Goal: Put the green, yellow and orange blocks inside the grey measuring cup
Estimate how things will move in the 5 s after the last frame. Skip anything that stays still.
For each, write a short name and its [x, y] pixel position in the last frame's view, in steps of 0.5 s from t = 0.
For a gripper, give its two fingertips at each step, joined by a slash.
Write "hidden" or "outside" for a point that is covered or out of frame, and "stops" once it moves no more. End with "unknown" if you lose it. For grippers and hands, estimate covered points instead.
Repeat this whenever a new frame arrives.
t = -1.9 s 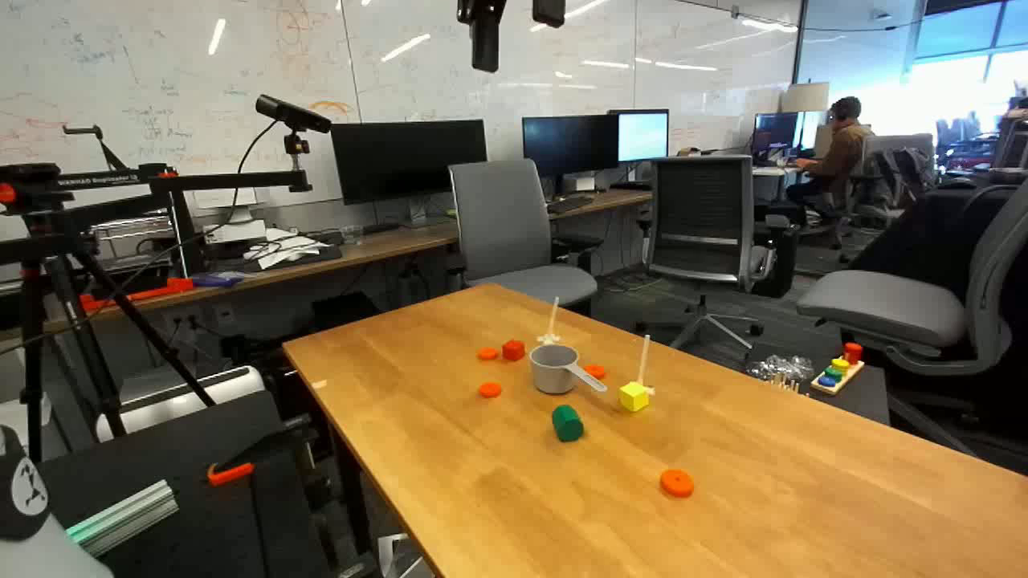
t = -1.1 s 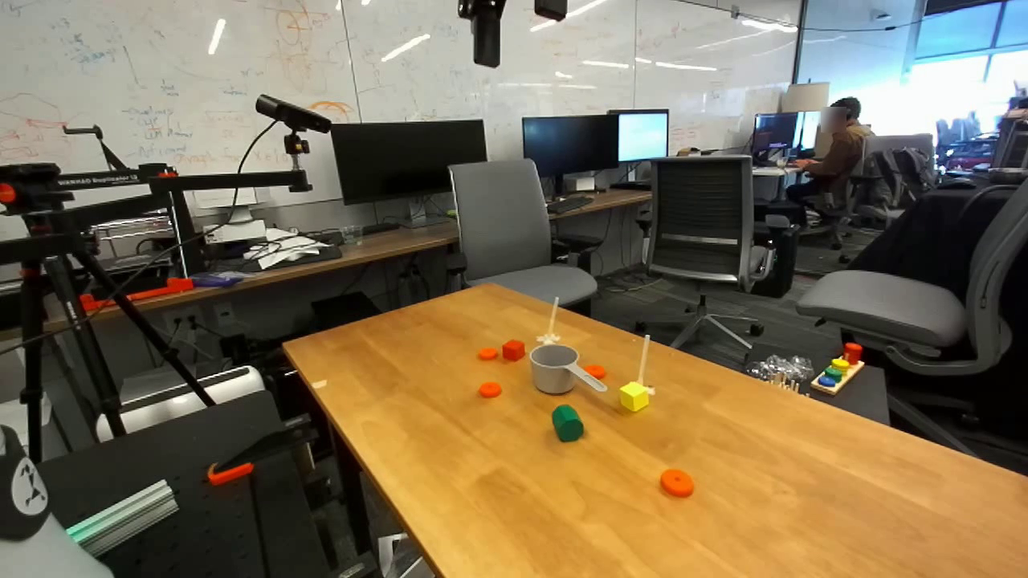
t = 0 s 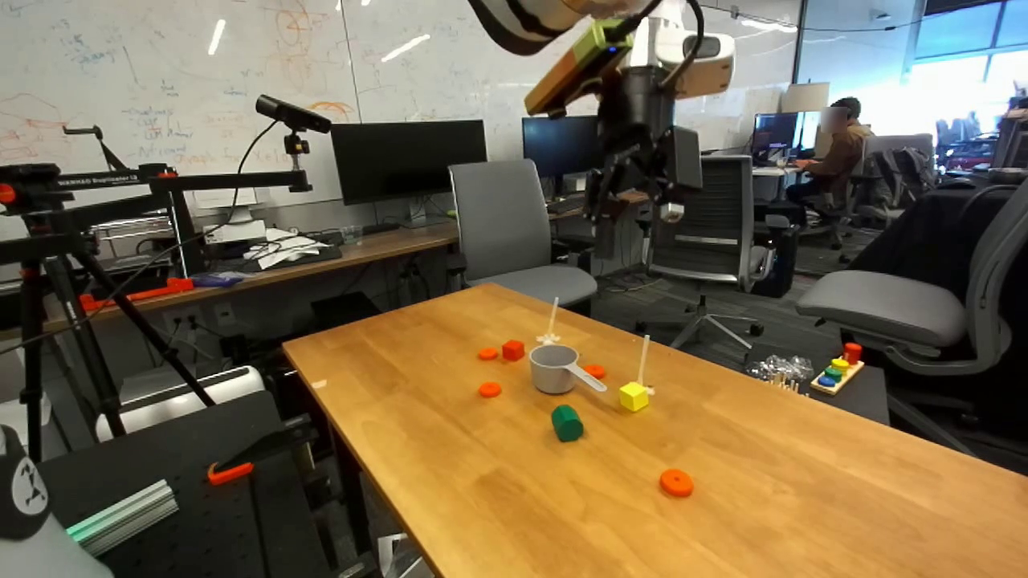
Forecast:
gripper: [664, 252]/[608, 261] [675, 261]/[621, 270] [632, 303]/[585, 300] [605, 354]/[565, 357] [585, 383]/[550, 388] [577, 383]/[550, 382] [578, 387]/[548, 374] [574, 386]/[543, 365] [575, 389]/[543, 369] [578, 407]/[545, 387] [578, 420]/[546, 400]

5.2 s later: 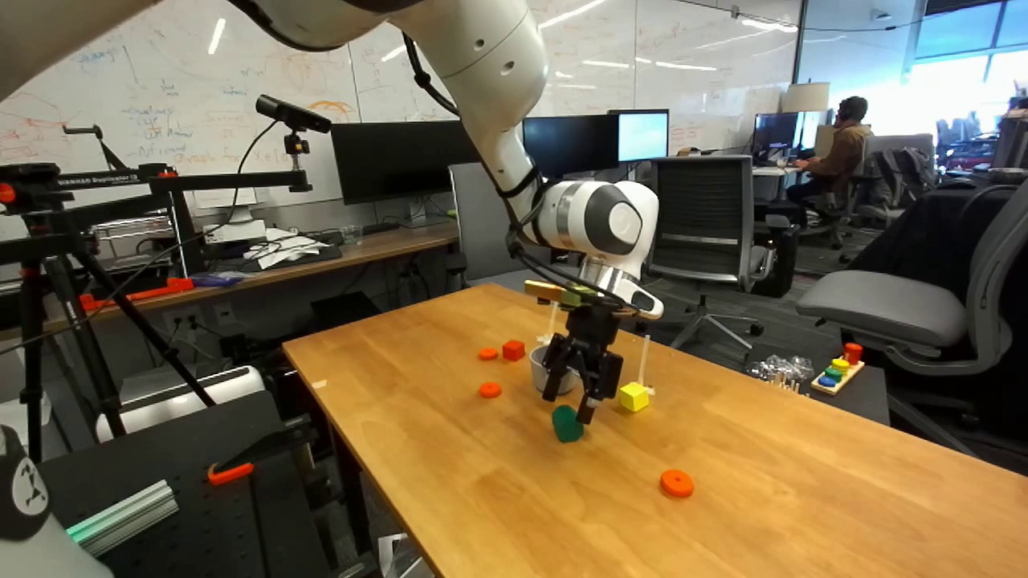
green cylinder block: [567, 422] [567, 422] [565, 422] [564, 417] [564, 417] [564, 417] [565, 414] [571, 387] [582, 332] [559, 314] [552, 321]
gripper: [581, 424]/[549, 403] [578, 432]/[547, 410] [560, 441]/[541, 425] [561, 438]/[540, 420] [569, 435]/[539, 411] [580, 427]/[552, 406] [571, 427]/[557, 416] [578, 405]/[563, 395] [592, 343]/[577, 335] [564, 322]/[550, 316] [559, 331]/[545, 325]

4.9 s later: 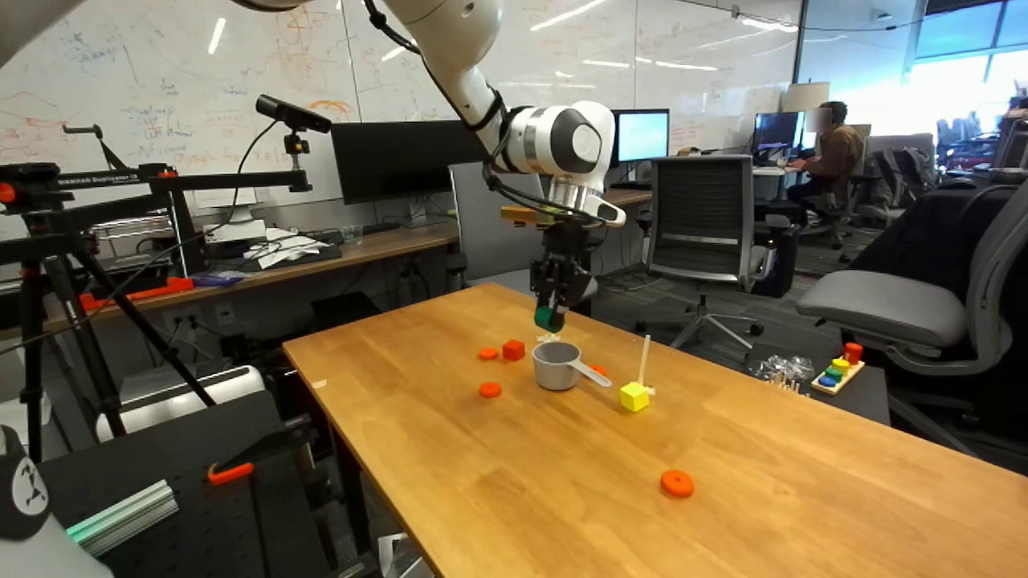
green cylinder block: [549, 318] [560, 328] [556, 358] [554, 366] stops
yellow cube block: [634, 397] [634, 397] [634, 397] [634, 397] [634, 397] [634, 397] [634, 397] [634, 397] [634, 397] [632, 395] [630, 366]
gripper: [556, 327]/[542, 321] [568, 337]/[553, 331] [587, 337]/[556, 326] [584, 343]/[553, 331] [611, 341]/[576, 330] [641, 357]/[603, 346] [641, 379]/[603, 367] [652, 389]/[612, 377] [651, 403]/[611, 391] [640, 407]/[619, 400] [639, 399]/[624, 395]

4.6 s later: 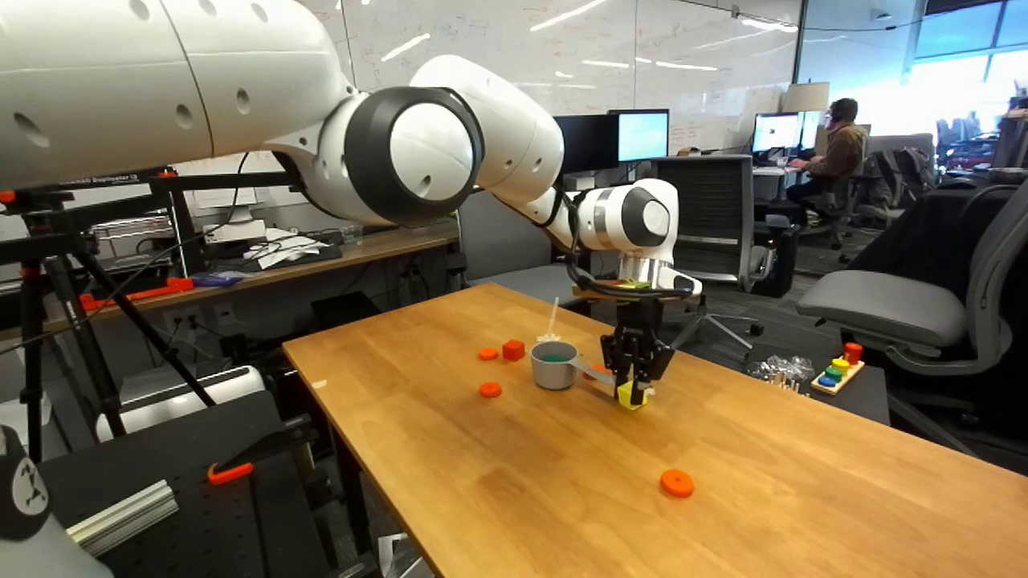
yellow cube block: [631, 395] [630, 359] [628, 323] [593, 309] [563, 315] [554, 329] [553, 344] [551, 359] stops
gripper: [638, 406]/[621, 401] [641, 392]/[626, 388] [643, 333]/[629, 330] [598, 317]/[585, 315] [564, 323]/[552, 322] [558, 334]/[539, 332] [569, 344]/[530, 338] [537, 344]/[500, 340] [515, 337]/[478, 337] [544, 335]/[509, 331] [550, 333]/[515, 329]

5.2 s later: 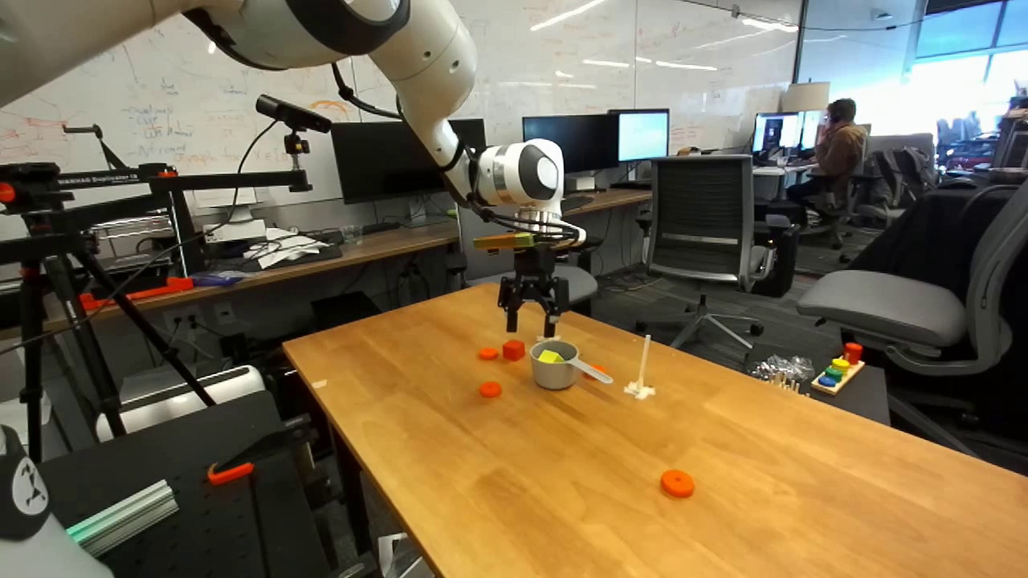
gripper: [549, 337]/[514, 333] [541, 345]/[506, 341] [541, 329]/[507, 327] [528, 342]/[494, 339] [524, 354]/[490, 350] [527, 351]/[492, 347] [529, 352]/[495, 349] [525, 356]/[509, 354] [526, 353]/[511, 351] stops

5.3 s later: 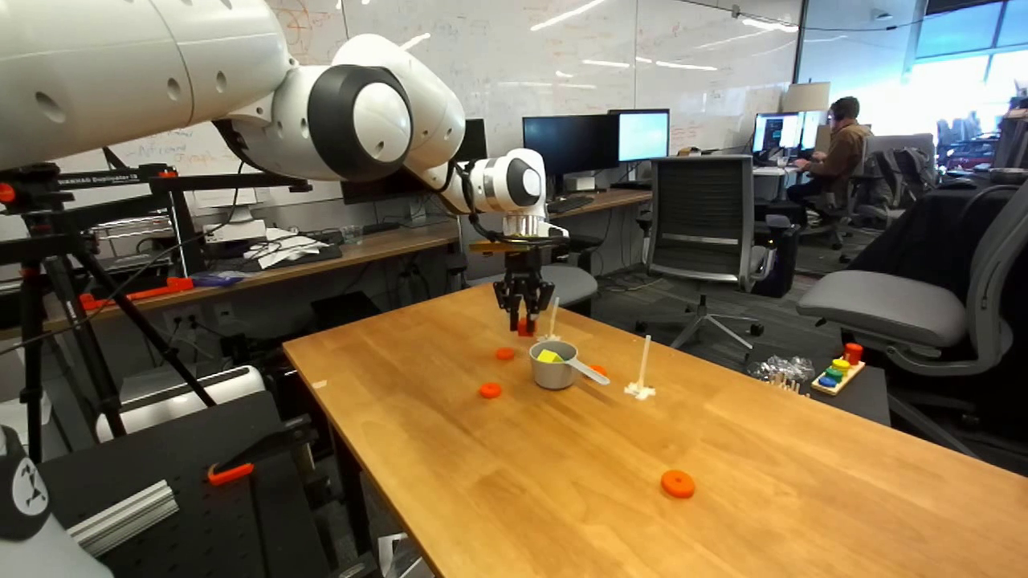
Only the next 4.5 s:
red-orange cube block: [524, 328] [543, 291] [547, 313] [541, 343] [530, 359] [525, 355] [535, 346] [549, 341] [561, 348] [561, 348]
gripper: [531, 332]/[517, 331] [549, 293]/[535, 293] [556, 313]/[541, 313] [543, 351]/[528, 349] [530, 367]/[514, 364] [526, 362]/[510, 359] [535, 354]/[519, 351] [551, 346]/[535, 344] [565, 344]/[535, 341] [550, 330]/[513, 328]

